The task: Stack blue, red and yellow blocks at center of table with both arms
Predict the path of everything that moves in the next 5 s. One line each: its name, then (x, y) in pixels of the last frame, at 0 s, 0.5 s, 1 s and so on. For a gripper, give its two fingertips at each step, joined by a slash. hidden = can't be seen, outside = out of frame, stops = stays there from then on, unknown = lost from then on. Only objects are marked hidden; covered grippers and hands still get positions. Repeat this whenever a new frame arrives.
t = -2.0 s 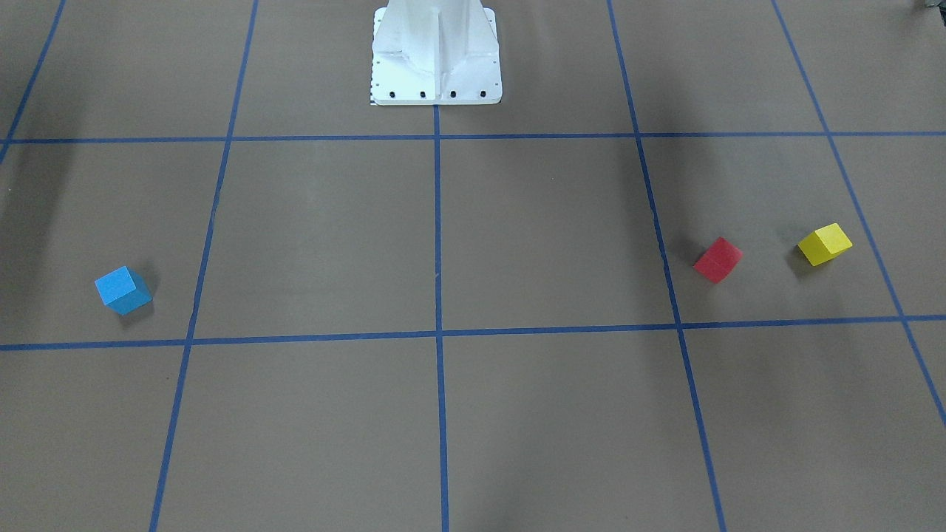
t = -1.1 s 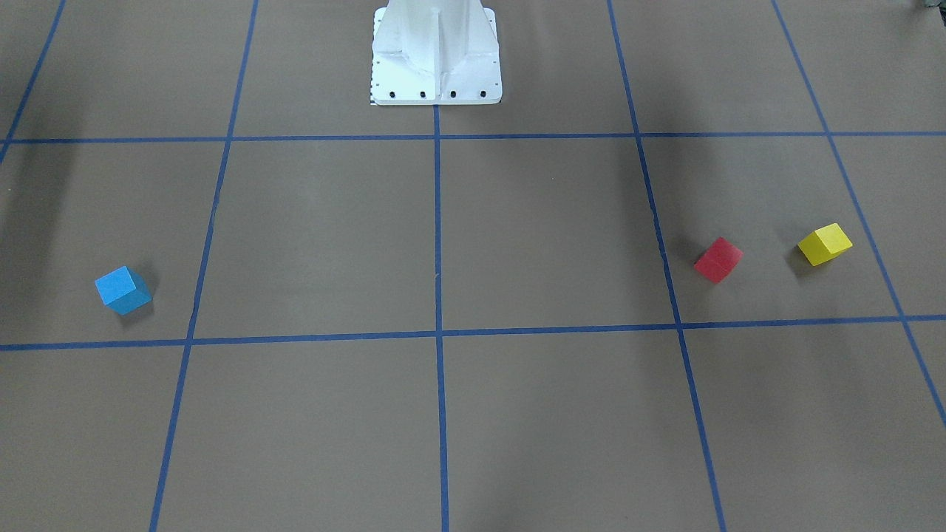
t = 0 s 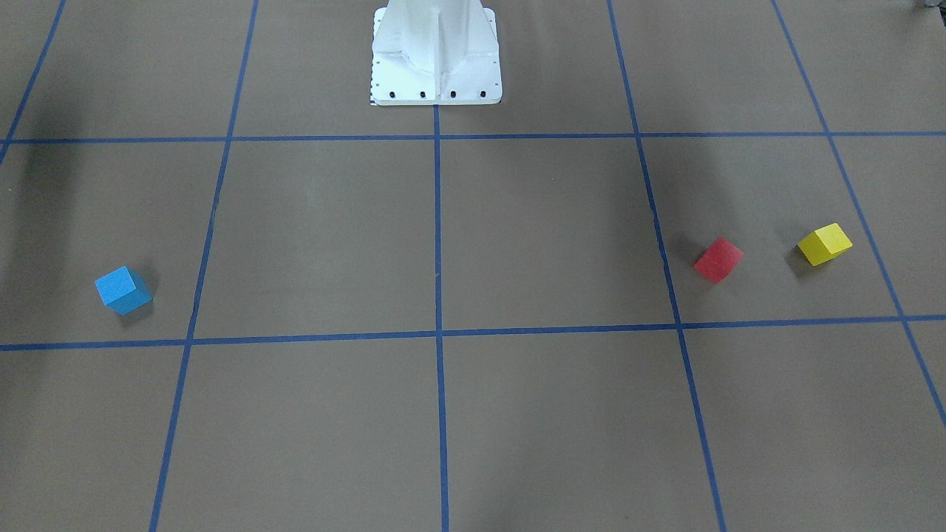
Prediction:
blue block: (123, 290) (123, 290) (124, 290) (125, 290) (138, 293) (175, 304) (257, 297) (363, 282) (427, 272) stops
robot's right gripper: outside (66, 229)/(7, 261) (121, 254)/(65, 281) (144, 265)/(92, 290) (169, 274)/(128, 295) (193, 291)/(163, 308) (285, 293)/(254, 305) (400, 270)/(368, 276) (448, 263)/(417, 267) (458, 260)/(414, 267) (469, 264)/(416, 274)

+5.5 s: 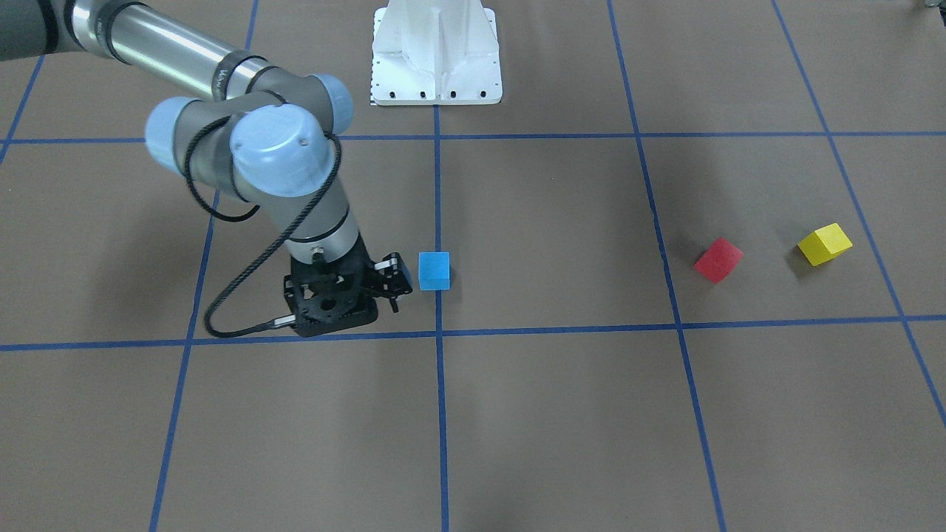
red block: (718, 260) (718, 260) (718, 260) (718, 260) (717, 261) (712, 260) (673, 256) (589, 254) (511, 253) (470, 256) (436, 258)
robot's left gripper: outside (905, 261)/(843, 241) (795, 272)/(740, 249) (758, 270)/(708, 244) (735, 279)/(689, 253) (723, 277)/(692, 260) (707, 275)/(679, 261) (641, 286)/(609, 277) (518, 267)/(485, 264) (452, 269)/(420, 270) (452, 274)/(421, 275)
robot's right gripper: (397, 307)/(335, 321) (223, 343)/(151, 368) outside outside outside outside outside outside outside stops

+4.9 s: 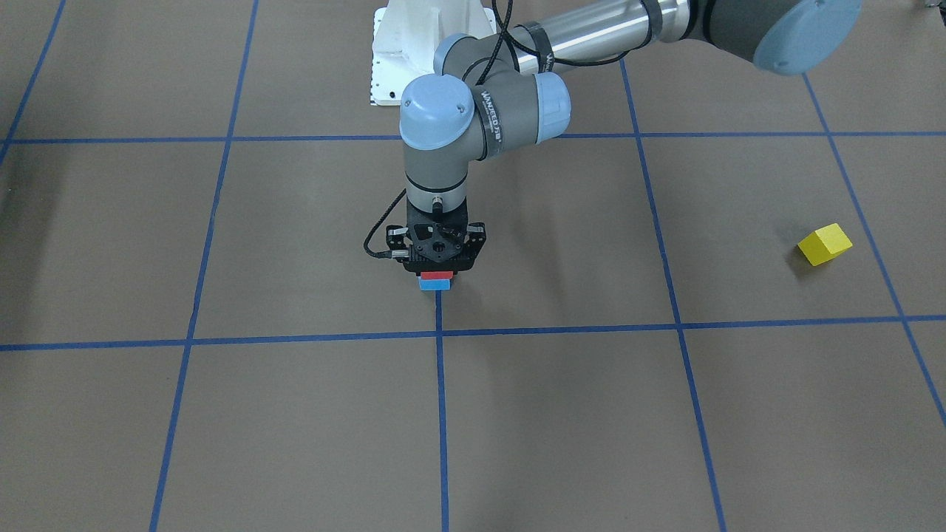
robot's left gripper: (452, 273)/(420, 274) (452, 273)/(420, 273) (449, 271)/(418, 271) (451, 272)/(420, 271) (449, 271)/(418, 271) (452, 269)/(414, 269) (460, 260)/(405, 257) (575, 236)/(514, 224) (810, 240)/(743, 220) (898, 236)/(838, 213) (900, 260)/(845, 238)

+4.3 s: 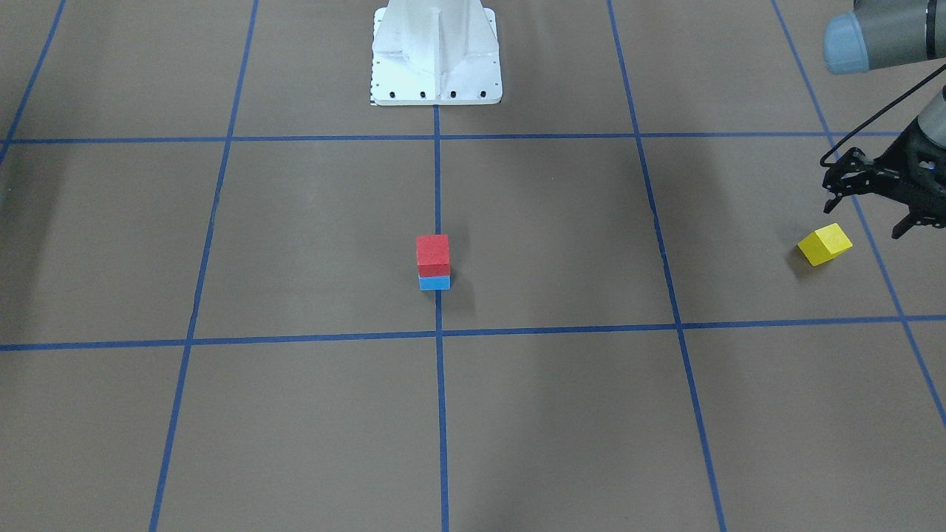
yellow block: (825, 244) (825, 244) (825, 244) (825, 244) (825, 244) (825, 244) (821, 244) (788, 245) (742, 245) (627, 243) (512, 242)
robot's left gripper: (890, 235)/(827, 211) (902, 255)/(846, 231) (888, 252)/(837, 239) (892, 241)/(845, 243) (868, 239)/(824, 247) (850, 238)/(806, 246) (830, 243)/(799, 248) (819, 240)/(790, 243) (739, 243)/(704, 244) (557, 228)/(522, 228) (466, 228)/(431, 228)

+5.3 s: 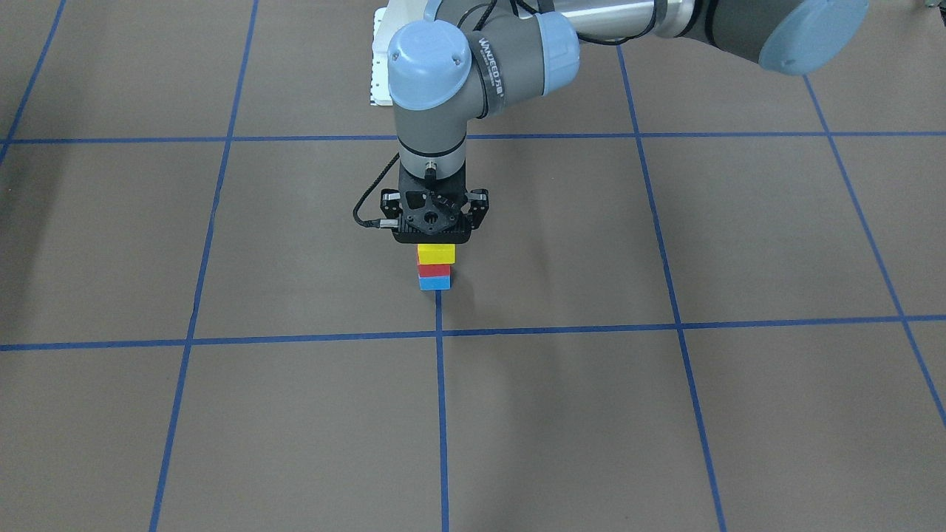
robot's left gripper: (454, 241)/(420, 241) (454, 251)/(421, 252) (450, 246)/(417, 247) (447, 241)/(414, 243) (448, 241)/(415, 242) (450, 240)/(412, 241) (457, 234)/(400, 234) (485, 215)/(423, 211) (684, 225)/(616, 214) outside/(881, 207) outside

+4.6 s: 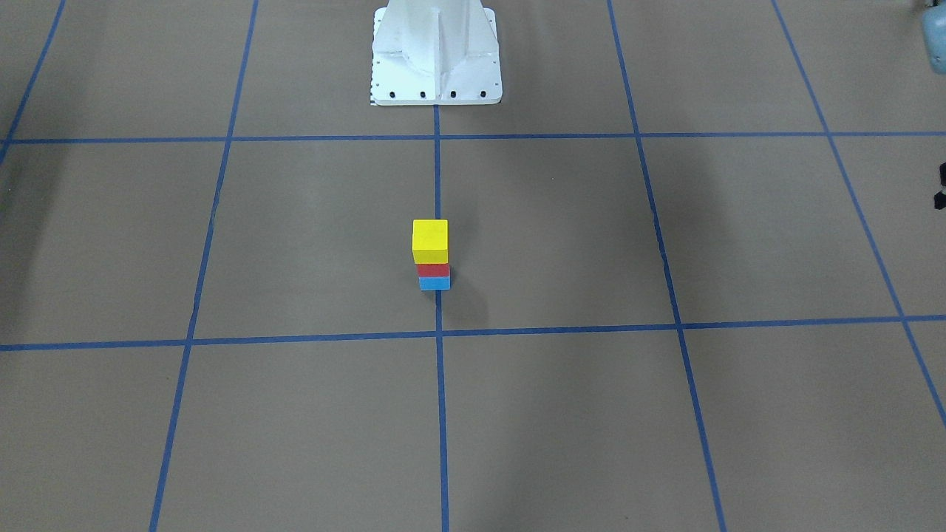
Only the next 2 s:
robot's left gripper: outside/(933, 204) outside outside stops

